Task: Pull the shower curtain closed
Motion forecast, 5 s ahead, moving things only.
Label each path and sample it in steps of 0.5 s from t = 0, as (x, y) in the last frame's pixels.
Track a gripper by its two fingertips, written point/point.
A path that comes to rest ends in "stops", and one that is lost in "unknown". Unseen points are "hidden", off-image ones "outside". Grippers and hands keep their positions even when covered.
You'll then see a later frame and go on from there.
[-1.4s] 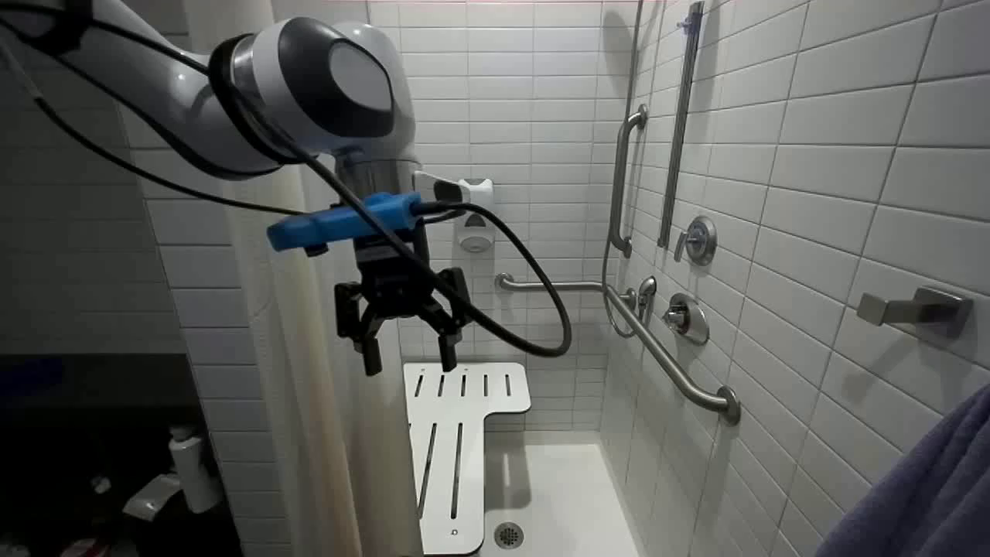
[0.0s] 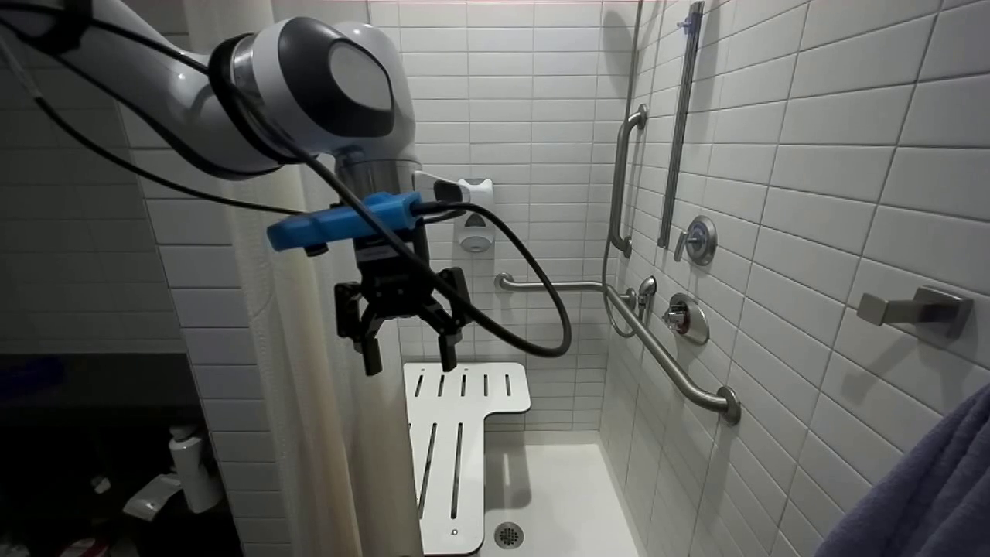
gripper: (448, 372)/(379, 375) (448, 372)/(379, 375) (448, 372)/(379, 375) (448, 372)/(379, 375) (451, 368)/(381, 372) (485, 330)/(416, 343) (495, 288)/(431, 312) (498, 255)/(444, 286) (485, 236)/(439, 271) (443, 214)/(399, 250) (438, 215)/(393, 247)

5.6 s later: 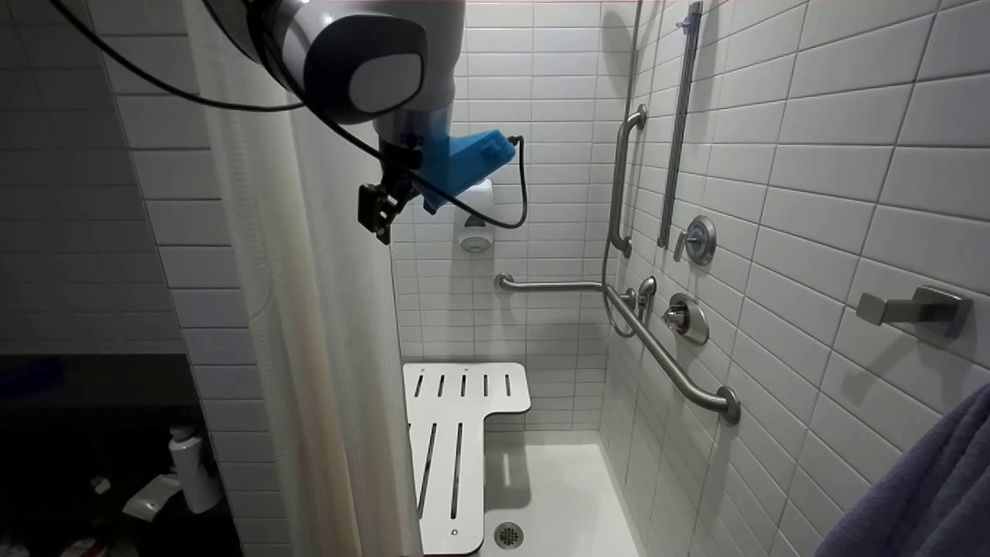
white shower curtain: (314, 278) (314, 278) (314, 278) (314, 278) (314, 278) (314, 278) (318, 277) (325, 274) (331, 270) (347, 265) (364, 263)
gripper: (428, 213)/(385, 241) (439, 209)/(401, 236) (430, 196)/(398, 225) (408, 163)/(381, 194) (397, 139)/(371, 172) (399, 136)/(370, 168) (406, 143)/(383, 172) (405, 163)/(398, 171) (415, 171)/(415, 172) (463, 170)/(462, 171) (501, 169)/(500, 170)

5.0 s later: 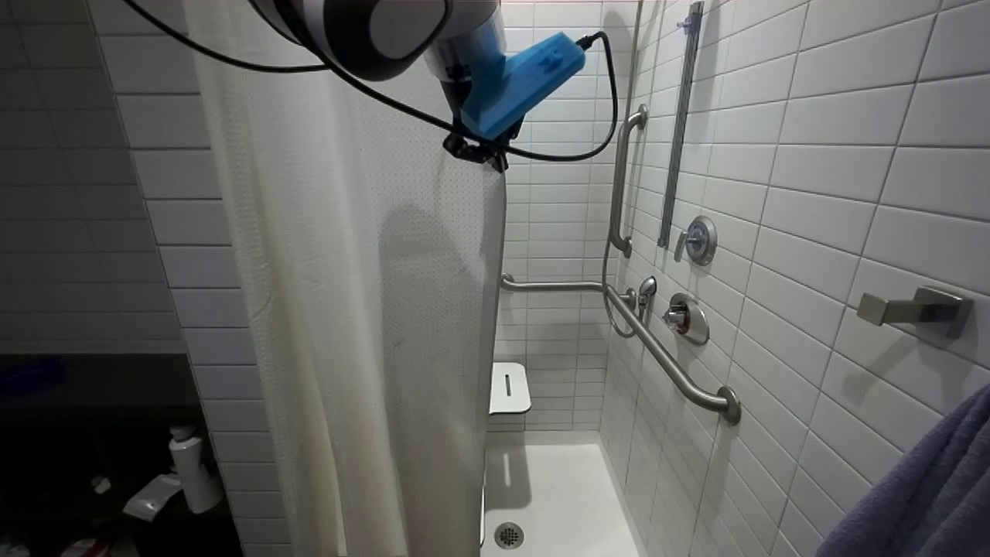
white shower curtain: (364, 263) (377, 263) (377, 263) (376, 263) (373, 263) (354, 266) (341, 271) (328, 277) (314, 284) stops
gripper: (501, 169)/(500, 170) (527, 168)/(526, 168) (547, 165)/(546, 165) (552, 164)/(550, 165) (516, 172)/(515, 173) (462, 176)/(462, 177) (421, 171)/(420, 171) (379, 169)/(378, 170) (334, 167)/(333, 168) (333, 166)/(333, 168) (356, 162)/(352, 174)

